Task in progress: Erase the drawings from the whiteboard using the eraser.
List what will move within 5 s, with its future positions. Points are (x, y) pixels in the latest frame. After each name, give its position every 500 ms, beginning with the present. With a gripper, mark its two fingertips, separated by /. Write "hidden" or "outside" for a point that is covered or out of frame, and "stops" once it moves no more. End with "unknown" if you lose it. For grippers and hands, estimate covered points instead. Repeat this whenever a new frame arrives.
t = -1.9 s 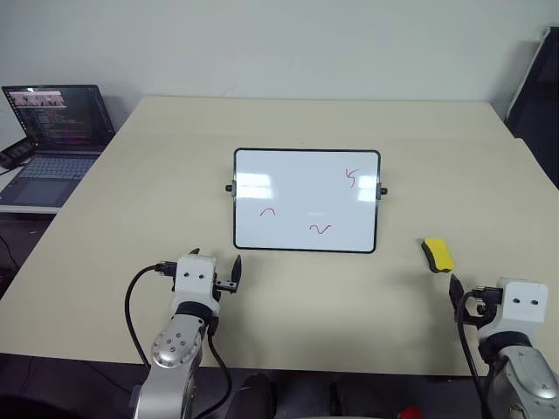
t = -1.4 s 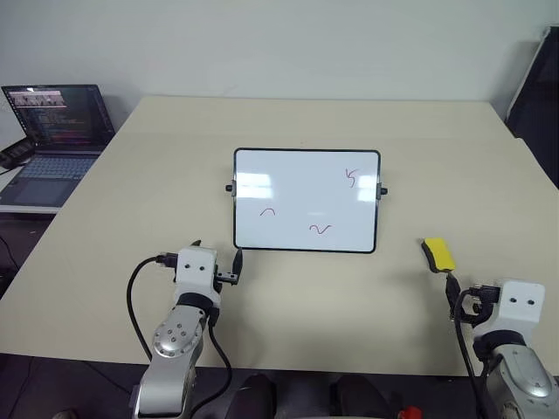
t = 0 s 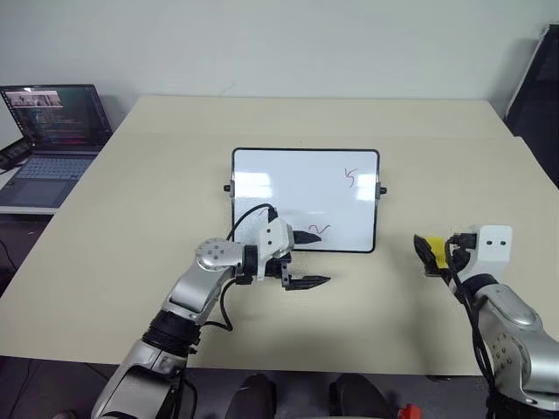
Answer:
yellow and black eraser: (438, 255) (438, 255) (438, 255) (438, 254) (438, 247) (422, 222) (386, 179) (366, 181) (348, 176) (359, 196) (361, 186)
left gripper: (321, 239)/(331, 278) (325, 235)/(335, 276) (326, 232)/(337, 272) (326, 226)/(338, 266) (322, 217)/(337, 255) (303, 195)/(327, 227) (300, 189)/(326, 220) stops
right gripper: (415, 234)/(469, 236) (413, 238)/(463, 237) (414, 244)/(457, 240) (417, 245)/(450, 242) (421, 236)/(448, 236) (406, 213)/(434, 214) (370, 173)/(398, 172) (351, 175)/(377, 173) (334, 173)/(359, 168) (347, 196)/(369, 189) (348, 186)/(370, 179)

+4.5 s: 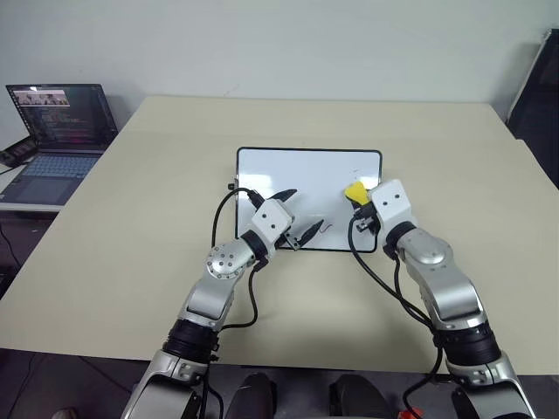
yellow and black eraser: (359, 196) (361, 186) (354, 174) (357, 190) (361, 207) (362, 214) (325, 215) (319, 218) (322, 225) (335, 233) (344, 233)
left gripper: (297, 189)/(324, 219) (300, 189)/(327, 219) (301, 189)/(328, 219) (297, 200)/(325, 229) (293, 210)/(321, 239) (273, 232)/(305, 258) (270, 239)/(300, 265) (271, 232)/(302, 257) (272, 226)/(302, 251) (273, 225)/(304, 251) (277, 225)/(308, 251)
right gripper: (347, 196)/(369, 189) (348, 186)/(370, 179) (341, 175)/(363, 167) (343, 191)/(367, 183) (346, 207)/(370, 199) (348, 214)/(371, 204) (315, 219)/(329, 204) (310, 223)/(323, 207) (313, 230)/(326, 215) (326, 237)/(339, 222) (335, 237)/(348, 221)

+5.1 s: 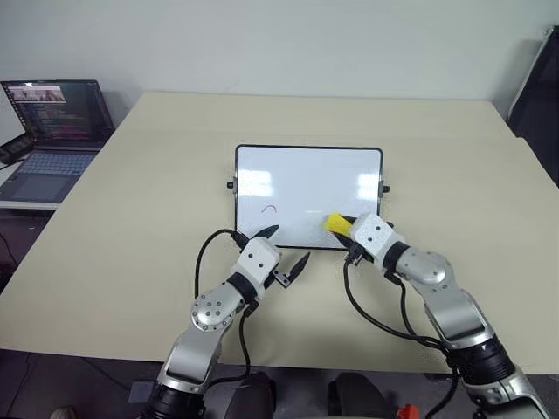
yellow and black eraser: (341, 227) (336, 226) (345, 237) (357, 238) (348, 226) (318, 211) (282, 206) (267, 215) (275, 214) (295, 214) (289, 210)
left gripper: (279, 225)/(310, 251) (279, 228)/(309, 254) (279, 231)/(309, 258) (282, 230)/(312, 256) (268, 231)/(299, 254) (244, 231)/(278, 249) (233, 224)/(270, 240) (234, 224)/(271, 241) (234, 228)/(270, 245) stops
right gripper: (331, 231)/(345, 216) (328, 231)/(341, 216) (337, 243)/(349, 227) (347, 243)/(362, 228) (337, 229)/(352, 215) (308, 216)/(321, 200) (274, 213)/(285, 195) (262, 222)/(273, 204) (271, 221)/(280, 204) (290, 222)/(299, 203) (284, 217)/(295, 199)

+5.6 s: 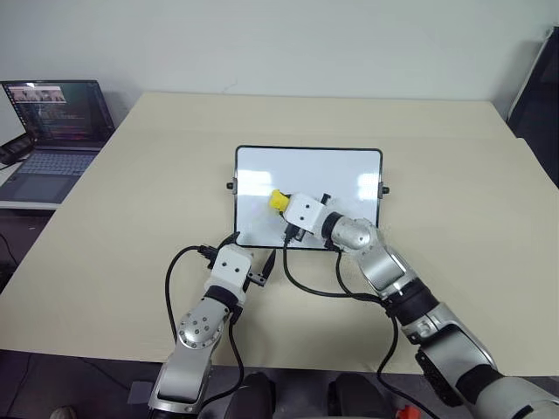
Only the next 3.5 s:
yellow and black eraser: (283, 204) (297, 216) (353, 213) (397, 224) (427, 240) (443, 251) stops
left gripper: (239, 231)/(275, 249) (240, 230)/(277, 247) (261, 218)/(294, 240) (306, 219)/(330, 249) (336, 233)/(350, 270) (343, 240)/(353, 278) (289, 237)/(311, 264) (235, 235)/(270, 249)
right gripper: (277, 211)/(289, 194) (291, 223)/(302, 206) (344, 218)/(361, 203) (383, 224)/(406, 214) (413, 236)/(437, 229) (430, 246)/(462, 241) (440, 256)/(481, 252) (450, 267)/(500, 264)

